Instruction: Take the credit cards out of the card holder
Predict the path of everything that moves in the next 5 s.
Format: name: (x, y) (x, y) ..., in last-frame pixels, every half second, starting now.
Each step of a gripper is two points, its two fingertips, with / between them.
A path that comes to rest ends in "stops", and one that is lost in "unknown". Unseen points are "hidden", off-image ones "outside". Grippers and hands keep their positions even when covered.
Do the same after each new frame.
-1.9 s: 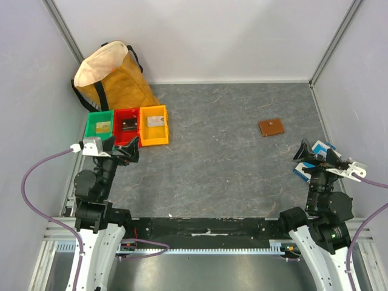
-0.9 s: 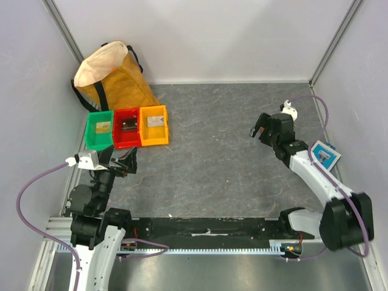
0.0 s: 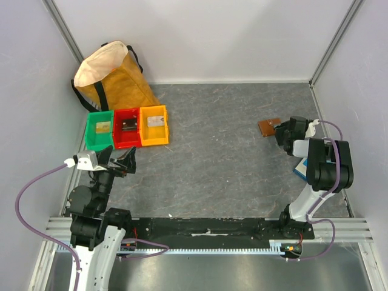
brown leather card holder: (271, 127) (250, 139) (229, 152) (221, 163) (220, 164) (220, 164) (219, 165) stops
robot's left gripper: (113, 144)/(133, 145) (114, 144)/(134, 145) (126, 143)/(145, 145) (159, 154)/(173, 154) (193, 157)/(207, 158) (203, 166)/(210, 166) (208, 169)/(208, 169) (199, 174)/(210, 173) (208, 164)/(219, 165) (212, 165)/(218, 166) (213, 165)/(217, 166)
robot's right gripper: (274, 126)/(277, 135) (272, 130)/(272, 130) (236, 155)/(236, 155) (227, 167)/(233, 169) (223, 165)/(229, 167) (223, 165)/(228, 167) (221, 165)/(225, 166) (223, 169)/(223, 169) stops

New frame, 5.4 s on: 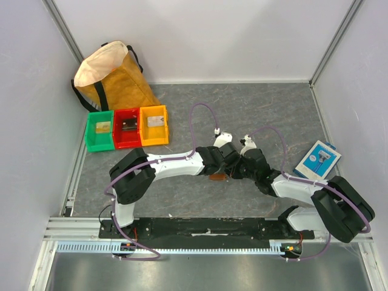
brown leather card holder: (218, 167) (218, 166) (217, 165) (216, 164) (216, 164) (216, 164) (216, 164) (214, 166) (211, 169) (210, 170) (213, 169)
robot's left gripper: (216, 166)/(216, 166) (206, 166)/(206, 166) (188, 172)/(191, 172) (203, 161)/(218, 162) (202, 163)/(212, 164) (203, 162)/(206, 162) (202, 165)/(202, 165) (198, 169)/(198, 169) (194, 175)/(194, 175) stops
robot's right gripper: (223, 170)/(223, 170) (223, 169)/(223, 169) (221, 166)/(221, 166) (221, 164)/(221, 164) (222, 164)/(222, 164) (222, 164)/(222, 164) (220, 167)/(227, 166) (212, 169)/(229, 163) (205, 178)/(221, 168) (208, 174)/(224, 164) (224, 161)/(229, 158)

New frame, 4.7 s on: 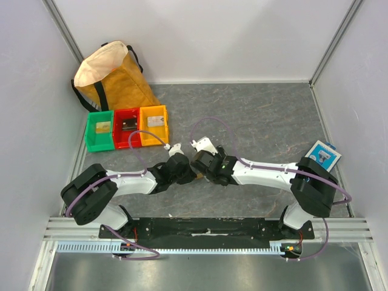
robot's left gripper: (196, 175)/(196, 175) (194, 176)/(194, 176) (187, 172)/(187, 172) (181, 163)/(193, 161) (194, 158)/(207, 156) (202, 161)/(211, 160) (212, 160)/(220, 158) (220, 163)/(227, 161) (220, 163)/(227, 161) (210, 156)/(221, 153) (195, 161)/(210, 159)
robot's right gripper: (212, 170)/(226, 162) (229, 160)/(233, 159) (227, 167)/(234, 164) (225, 166)/(231, 165) (225, 166)/(231, 165) (225, 166)/(231, 165) (225, 170)/(232, 168) (227, 165)/(233, 164) (221, 170)/(221, 170) stops

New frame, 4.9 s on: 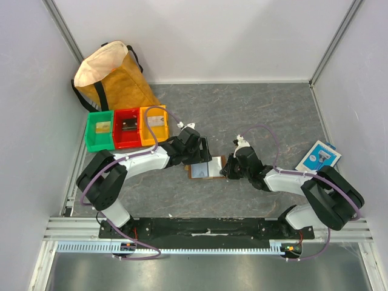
robot's left gripper: (196, 161)/(211, 159) (195, 162)/(209, 161) (197, 164)/(211, 162) (204, 164)/(216, 163) (217, 162)/(229, 160) (223, 160)/(235, 159) (205, 143)/(217, 141) (196, 160)/(202, 159) (194, 168)/(198, 168) stops
robot's right gripper: (221, 172)/(221, 172) (220, 172)/(220, 172) (219, 172)/(219, 172) (218, 174)/(219, 174) (224, 168)/(228, 168) (226, 166)/(229, 165) (214, 165)/(215, 165) (207, 165)/(208, 165) (205, 166)/(206, 166) (207, 166)/(207, 166) (210, 166)/(210, 166)

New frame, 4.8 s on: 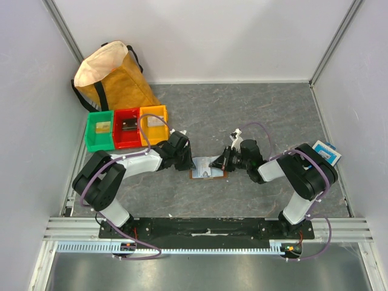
silver-white credit card: (204, 167) (204, 168) (204, 168) (204, 169) (204, 169) (204, 169) (204, 169) (205, 168) (213, 165) (217, 161) (212, 157)
robot's left gripper: (195, 168)/(195, 168) (198, 168)/(198, 167) (199, 168)/(199, 168) (201, 168)/(201, 168) (197, 170)/(197, 170) (196, 170)/(196, 170) (197, 170)/(197, 170) (197, 170)/(197, 170) (197, 170)/(197, 170) (193, 156)/(205, 156) (198, 153)/(206, 156)
robot's right gripper: (210, 165)/(210, 165) (209, 168)/(209, 168) (209, 168)/(209, 168) (208, 168)/(209, 168) (208, 168)/(208, 168) (208, 168)/(208, 168) (207, 168)/(208, 168) (209, 167)/(209, 167) (222, 163)/(222, 163) (222, 159)/(222, 159) (217, 154)/(217, 154)

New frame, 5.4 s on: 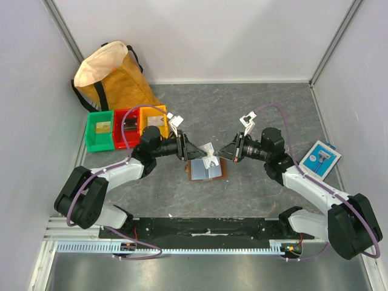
silver-white credit card: (209, 156) (203, 151) (196, 146) (200, 146) (201, 150) (196, 151) (184, 142) (155, 126) (152, 117) (156, 123) (157, 126)
robot's left gripper: (203, 151)/(206, 154) (201, 152)/(201, 152) (191, 145)/(191, 145) (194, 144)/(194, 144) (187, 137)/(195, 139) (193, 154)/(194, 154) (182, 144)/(182, 144) (149, 126)/(149, 126) (149, 119)/(149, 119) (160, 124)/(160, 124) (150, 122)/(158, 120)
robot's right gripper: (214, 153)/(214, 153) (215, 154)/(216, 153) (210, 154)/(216, 152) (205, 149)/(205, 149) (207, 156)/(207, 156) (207, 158)/(207, 158) (208, 158)/(214, 154) (213, 161)/(224, 155) (213, 162)/(226, 156) stops

